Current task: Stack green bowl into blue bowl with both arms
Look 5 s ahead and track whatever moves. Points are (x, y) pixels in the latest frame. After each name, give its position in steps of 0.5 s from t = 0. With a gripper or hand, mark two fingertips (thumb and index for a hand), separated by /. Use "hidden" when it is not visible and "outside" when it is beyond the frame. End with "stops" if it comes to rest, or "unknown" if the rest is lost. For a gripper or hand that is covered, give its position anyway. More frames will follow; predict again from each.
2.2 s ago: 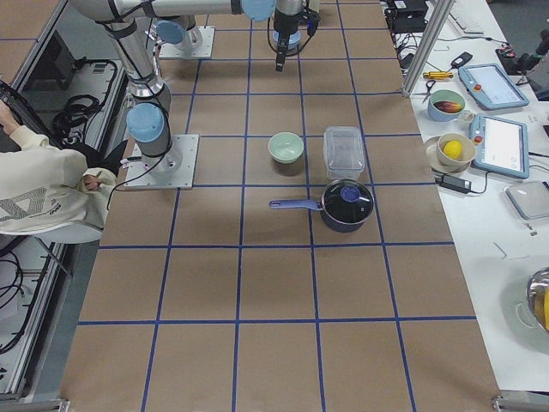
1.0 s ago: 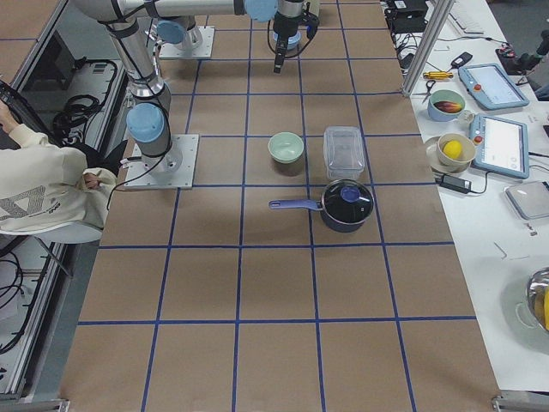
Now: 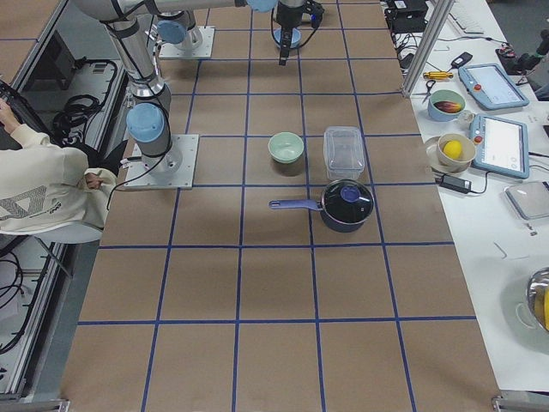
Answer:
blue bowl: (287, 39) (287, 39) (287, 39) (287, 39) (287, 39) (287, 39) (287, 39) (287, 39) (289, 39) (300, 39) (306, 45)
robot's left gripper: outside/(288, 1) outside/(288, 1) outside outside/(294, 7) (291, 2)/(294, 14) (288, 9)/(292, 20) (286, 19)/(289, 30) (286, 25)/(289, 36) (286, 32)/(287, 37) (292, 27)/(293, 28) (303, 37)/(303, 37)
robot's right gripper: (283, 49)/(282, 65) (284, 49)/(283, 65) (285, 52)/(284, 67) (286, 53)/(285, 68) (286, 53)/(285, 69) (287, 53)/(286, 69) (287, 54)/(286, 69) (287, 54)/(286, 70) (287, 54)/(286, 69) (287, 54)/(286, 69) (289, 59)/(289, 75)

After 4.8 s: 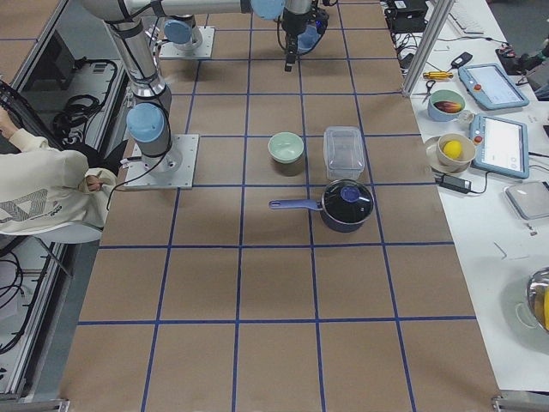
blue bowl: (306, 39) (304, 57) (302, 75) (301, 83) (300, 86) (300, 86) (300, 86) hidden hidden hidden hidden
robot's left gripper: (301, 30)/(301, 31) (302, 51)/(302, 52) (297, 68)/(297, 69) (295, 75)/(295, 75) (296, 67)/(299, 73) (303, 38)/(306, 50) (304, 21)/(306, 32) stops
robot's right gripper: (288, 56)/(288, 71) (290, 64)/(291, 80) (290, 64)/(291, 80) (291, 64)/(291, 80) (290, 65)/(291, 81) (294, 75)/(294, 91) (301, 104)/(302, 120) (298, 125)/(297, 138) (291, 132)/(288, 145) (288, 140)/(287, 145) (289, 142)/(289, 142)

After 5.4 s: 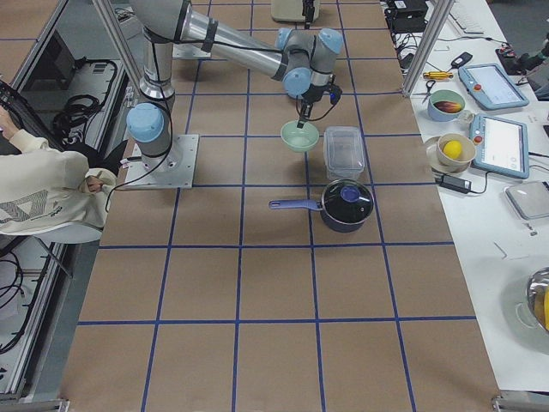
green bowl: (299, 136) (304, 108) (308, 81) (304, 77) (301, 74) (301, 79) stops
hand on the left: (7, 114)/(1, 108) (7, 114)/(1, 108) (7, 114)/(1, 108) (7, 114)/(1, 108) (7, 114)/(1, 108) (7, 114)/(1, 108) (6, 113)/(1, 107) (4, 109)/(2, 102) (2, 105)/(3, 96) outside outside
robot's left gripper: (303, 18)/(306, 30) (303, 19)/(305, 30) (302, 20)/(305, 32) (303, 20)/(305, 32) (303, 20)/(305, 31) (303, 20)/(305, 31) (303, 20)/(305, 31) (304, 19)/(306, 30) (303, 15)/(305, 27) (289, 1)/(291, 14) outside/(277, 1)
robot's right gripper: (300, 126)/(300, 127) (312, 92)/(312, 93) (310, 72)/(310, 73) (305, 66)/(305, 66) (303, 66)/(303, 66) (301, 67)/(301, 67) (301, 65)/(300, 71) (305, 54)/(304, 65) (310, 54)/(312, 67) (311, 59)/(314, 74) (302, 65)/(306, 80)

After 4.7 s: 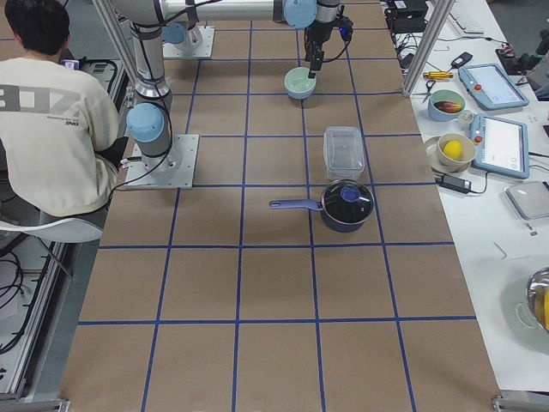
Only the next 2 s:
robot's right gripper: (308, 62)/(311, 78) (301, 63)/(304, 79) (294, 55)/(294, 71) (288, 53)/(288, 70) (288, 52)/(287, 69)

